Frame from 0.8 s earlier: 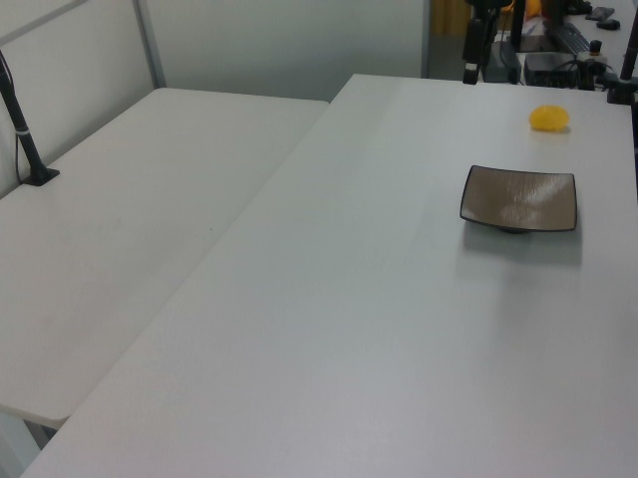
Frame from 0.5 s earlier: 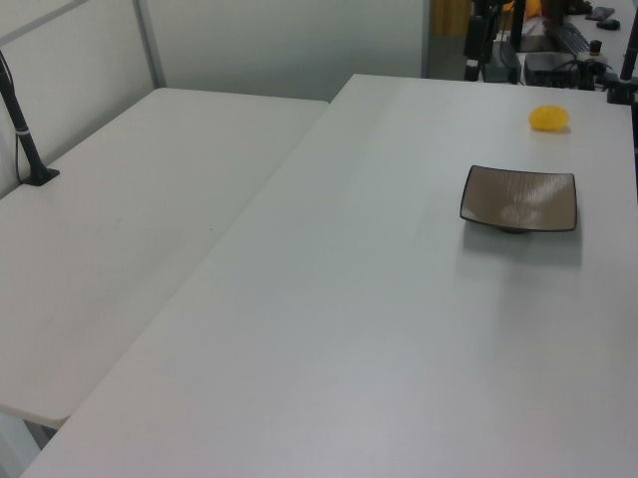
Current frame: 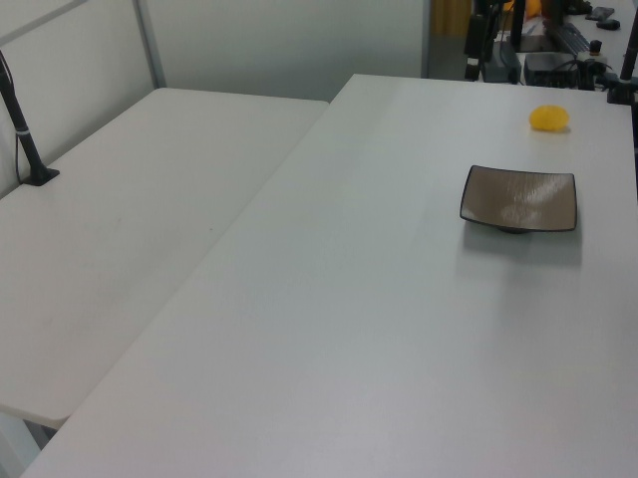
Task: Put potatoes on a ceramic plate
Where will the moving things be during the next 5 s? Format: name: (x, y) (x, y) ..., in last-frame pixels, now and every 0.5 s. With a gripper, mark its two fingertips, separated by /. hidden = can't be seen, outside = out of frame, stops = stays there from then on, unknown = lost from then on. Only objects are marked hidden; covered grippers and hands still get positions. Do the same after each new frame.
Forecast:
gripper: (484, 63)/(473, 80) (484, 63)/(473, 79) (484, 63)/(473, 79) (485, 63)/(473, 80) (495, 49)/(486, 65) (520, 23)/(517, 39) (533, 17)/(528, 33) (541, 45)/(535, 63) (552, 70)/(546, 89) (558, 89)/(552, 109) (555, 110)/(550, 131)

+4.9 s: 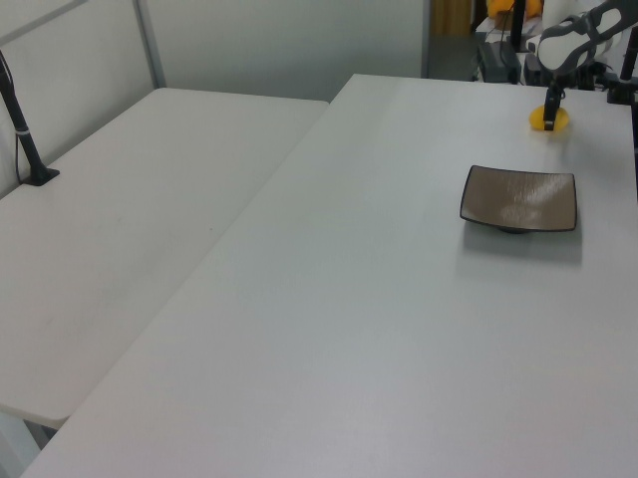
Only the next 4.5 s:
yellow potato: (549, 118) (549, 118) (552, 90) (535, 70) (518, 62) (510, 94) (513, 152) (519, 192) (522, 201) (522, 201)
gripper: (555, 108)/(550, 129) (554, 117)/(551, 131) (558, 91)/(555, 104) (545, 58)/(545, 71) (517, 65)/(519, 77) (513, 97)/(515, 109) (517, 157)/(519, 171) (522, 185)/(525, 202) (510, 163)/(513, 185) (488, 73)/(481, 93)

